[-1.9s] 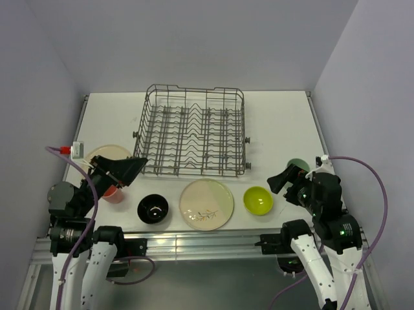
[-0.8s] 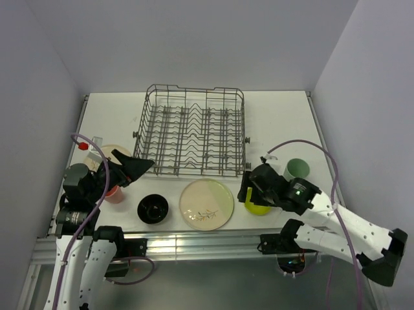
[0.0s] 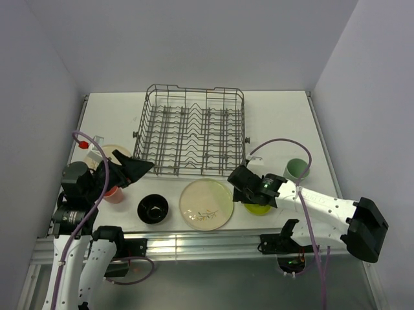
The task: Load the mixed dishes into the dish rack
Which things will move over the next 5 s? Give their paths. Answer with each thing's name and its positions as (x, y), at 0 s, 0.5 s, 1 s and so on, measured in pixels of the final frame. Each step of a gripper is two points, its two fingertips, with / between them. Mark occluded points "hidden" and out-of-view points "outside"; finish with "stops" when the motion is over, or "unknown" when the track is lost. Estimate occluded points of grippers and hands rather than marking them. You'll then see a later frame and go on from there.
lime green bowl: (258, 201) (258, 201) (256, 200) (242, 192) (229, 167) (214, 151) (214, 146) (214, 145) (220, 150) (217, 145) (219, 130)
robot's left gripper: (143, 168)/(152, 163) (144, 166)/(155, 160) (155, 167)/(167, 163) (173, 162)/(185, 160) (177, 159)/(187, 157) (170, 159)/(183, 155) (184, 152)/(193, 148) (182, 155)/(190, 148) (184, 162)/(190, 154) (192, 156)/(189, 140) (198, 148)/(191, 129)
robot's right gripper: (237, 196)/(250, 197) (238, 198)/(246, 199) (241, 200)/(242, 200) (230, 188)/(231, 188) (223, 162)/(224, 162) (212, 147)/(212, 147) (216, 140)/(216, 140) (219, 139)/(219, 140) (225, 144)/(225, 144) (227, 136)/(226, 136) (229, 120)/(228, 120)

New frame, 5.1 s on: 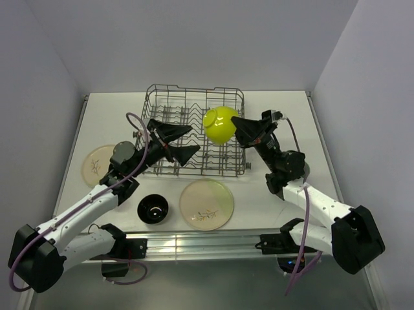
lime green bowl: (220, 125) (219, 117) (220, 114) (221, 115) (222, 116) (222, 117) (222, 118) (217, 119) (210, 121) (211, 121) (221, 115)
robot's left gripper: (199, 146)/(192, 127) (208, 133)/(196, 113) (211, 130)/(198, 111) (217, 124)/(203, 107) (220, 122)/(208, 110) (219, 122)/(208, 111) (220, 122)/(209, 111) (216, 121)/(207, 112) (208, 114)/(205, 112) (211, 112)/(209, 110) (225, 105)/(223, 102)
robot's right gripper: (232, 117)/(231, 117) (231, 108)/(230, 109) (233, 104)/(232, 105) (232, 105)/(232, 105) (233, 110)/(233, 110) (234, 113)/(234, 113) (234, 112)/(233, 113) (229, 115)/(224, 118) (225, 120)/(215, 128) (230, 126)/(216, 137) (234, 139)/(226, 145)

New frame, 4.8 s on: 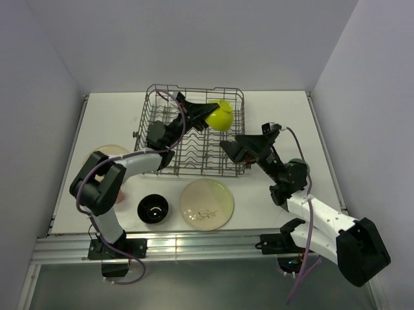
lime green bowl: (219, 115) (224, 115) (225, 113) (224, 116) (226, 117) (227, 120) (225, 122) (218, 124) (211, 124) (204, 123) (201, 123)
robot's left gripper: (220, 107)/(218, 104) (229, 104)/(228, 101) (230, 106)/(231, 103) (229, 111)/(230, 108) (231, 110)/(232, 108) (233, 113)/(233, 110) (229, 120)/(230, 115) (221, 131)/(227, 117) (211, 136)/(221, 123) (204, 141)/(216, 129) (196, 138)/(210, 127)
robot's right gripper: (236, 135)/(222, 141) (247, 138)/(249, 144) (253, 145)/(260, 151) (259, 143)/(266, 149) (260, 144)/(268, 150) (261, 144)/(268, 150) (262, 145)/(269, 150) (262, 145)/(269, 150) (262, 145)/(269, 150) (263, 147)/(270, 152) (249, 146)/(259, 152)

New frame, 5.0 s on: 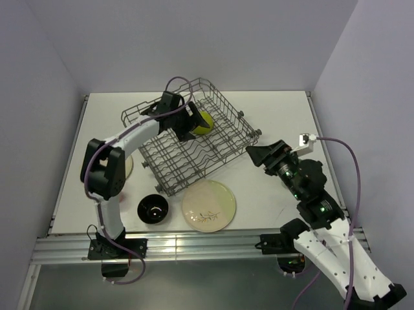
lime green bowl: (201, 123) (201, 123) (201, 123) (202, 123) (203, 125) (203, 127) (199, 131) (198, 134) (198, 134) (200, 135) (208, 131)
black bowl: (153, 209) (153, 209) (153, 209) (153, 209) (153, 209) (152, 210) (151, 216) (151, 220) stops
wire dish rack: (189, 137) (189, 137) (189, 137) (189, 137) (190, 138) (189, 139) (185, 142) (184, 145) (184, 146) (186, 146) (192, 141)
large cream and green plate: (208, 206) (208, 206) (208, 206) (208, 206) (209, 207) (210, 207) (211, 208) (214, 208) stops
robot's left gripper: (195, 137)/(209, 127) (177, 141)/(191, 130) (164, 149)/(176, 140) (158, 166)/(172, 156) (153, 176)/(167, 166) (150, 178)/(164, 168) (142, 181)/(158, 170) (137, 180)/(148, 172) (136, 188)/(146, 180) (144, 188)/(144, 188) (148, 179)/(149, 178)
robot's right gripper: (247, 146)/(258, 153) (237, 153)/(247, 159) (241, 145)/(249, 153) (242, 142)/(249, 150) (244, 144)/(244, 145) (239, 151)/(240, 152) (230, 158)/(231, 159) (233, 162)/(234, 163) (233, 162)/(235, 164) (235, 163)/(236, 164) (239, 162)/(240, 164)

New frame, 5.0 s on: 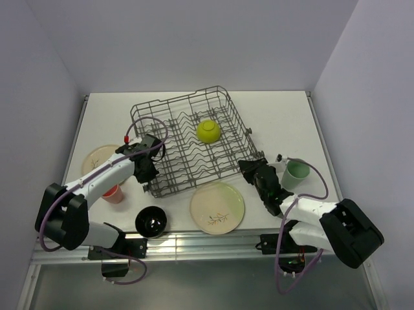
black bowl: (151, 222) (151, 222) (151, 222) (151, 222) (151, 222) (151, 222) (151, 222) (151, 222) (152, 223) (158, 220) (175, 197)
robot's left gripper: (148, 179)/(149, 179) (145, 170)/(146, 169) (140, 160)/(152, 154) (138, 154)/(155, 143) (134, 158)/(150, 145) (121, 158)/(137, 142) (125, 166)/(141, 151) (125, 169)/(141, 154) (125, 172)/(142, 158) (128, 173)/(145, 160) (147, 175)/(162, 164)
robot's right gripper: (239, 162)/(241, 164) (236, 163)/(237, 164) (231, 164)/(234, 168) (217, 174)/(231, 181) (205, 182)/(221, 184) (164, 207)/(182, 203) (162, 219)/(177, 214) (160, 218)/(174, 212) (165, 219)/(168, 217) (172, 214)/(172, 214) (187, 189)/(187, 189)

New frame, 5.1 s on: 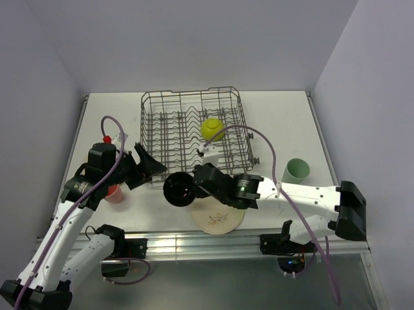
black bowl: (180, 189) (188, 183) (184, 180) (181, 178) (178, 179) (186, 179) (193, 179) (193, 180) (192, 179) (191, 178) (189, 177)
robot's left gripper: (151, 178)/(165, 168) (164, 182)/(174, 175) (167, 184)/(176, 179) (166, 186)/(175, 181) (171, 185)/(172, 184) (179, 185)/(180, 185) (191, 185)/(191, 184) (191, 184)/(191, 184) (191, 183)/(191, 183) stops
robot's right gripper: (194, 184)/(194, 184) (201, 178)/(201, 178) (197, 178)/(197, 178) (195, 171)/(195, 171) (193, 171)/(193, 171) (191, 175)/(213, 167) (200, 185)/(214, 175) (199, 191)/(210, 180) (195, 188)/(207, 179) (191, 182)/(202, 177) (189, 179)/(200, 176)

